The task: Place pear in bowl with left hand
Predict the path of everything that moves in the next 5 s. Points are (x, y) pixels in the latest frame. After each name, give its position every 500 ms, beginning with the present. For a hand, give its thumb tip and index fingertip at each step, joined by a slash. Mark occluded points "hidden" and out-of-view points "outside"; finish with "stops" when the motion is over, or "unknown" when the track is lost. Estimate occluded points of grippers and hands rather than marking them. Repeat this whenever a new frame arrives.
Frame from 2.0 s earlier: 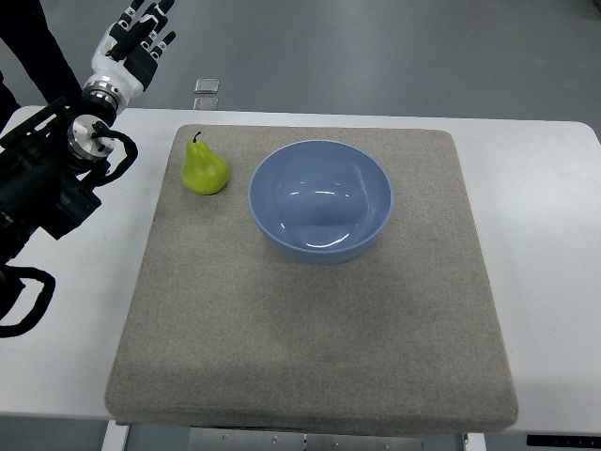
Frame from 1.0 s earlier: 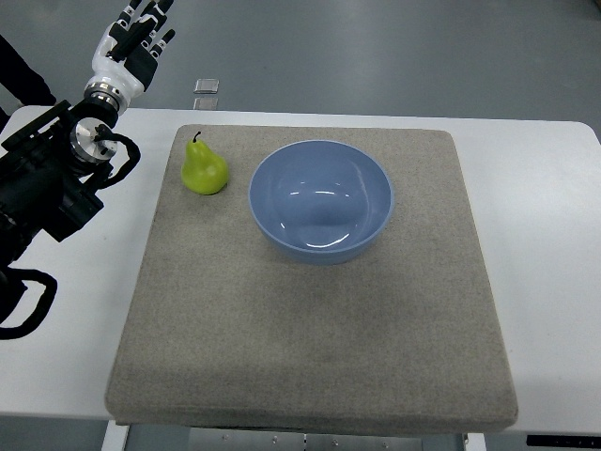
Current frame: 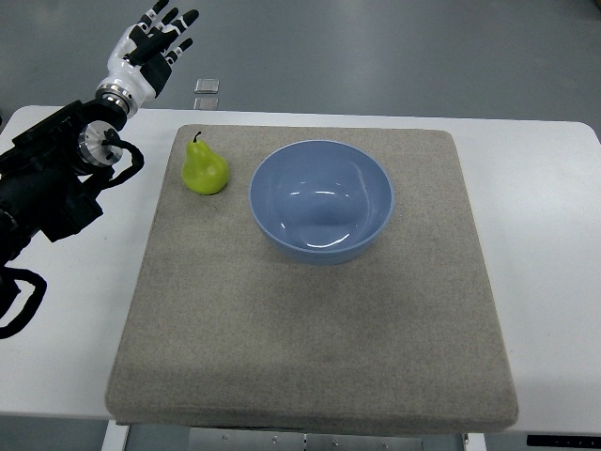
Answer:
green pear: (205, 169) (205, 169) (205, 169) (205, 169) (205, 169) (205, 169) (205, 169) (205, 169) (206, 168) (208, 165) (219, 150)
black and white robot hand: (196, 13)/(166, 1) (254, 63)/(236, 8) (254, 98)/(273, 21) (215, 128)/(259, 63) (200, 148)/(246, 88) (186, 167)/(232, 113) (190, 183)/(233, 130) (193, 191)/(235, 139) (198, 194)/(236, 147) (205, 191)/(236, 153) (218, 177)/(245, 144)

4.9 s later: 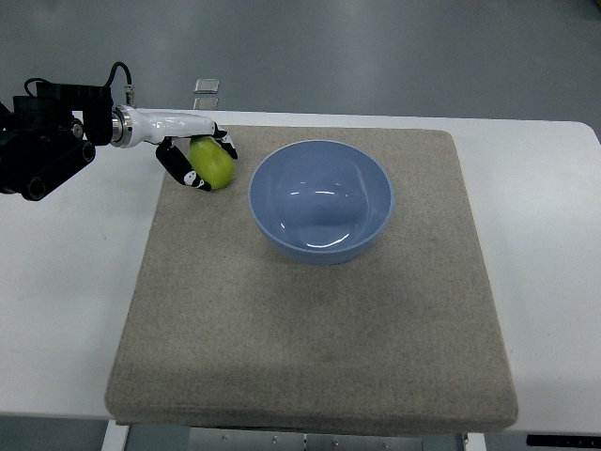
green pear: (210, 163) (244, 110) (289, 115) (300, 147) (311, 178) (319, 190) (306, 206) (331, 222) stops
black and white robot hand: (209, 189)/(236, 158) (244, 140)/(273, 104) (284, 147)/(322, 110) (293, 177)/(333, 143) (302, 207)/(344, 176) (311, 218)/(355, 184) (312, 216)/(363, 175) (307, 193)/(355, 147) (275, 130)/(303, 75) (237, 93)/(239, 41) (215, 68)/(197, 28)

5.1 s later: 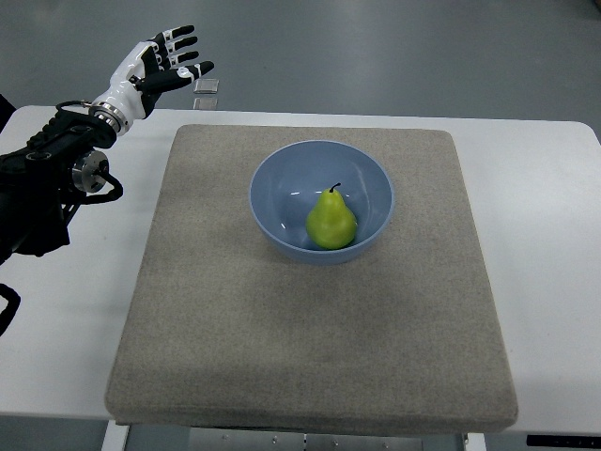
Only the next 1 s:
black and white robot hand: (212, 65)/(193, 28) (199, 45)/(179, 29) (188, 36)/(166, 22)

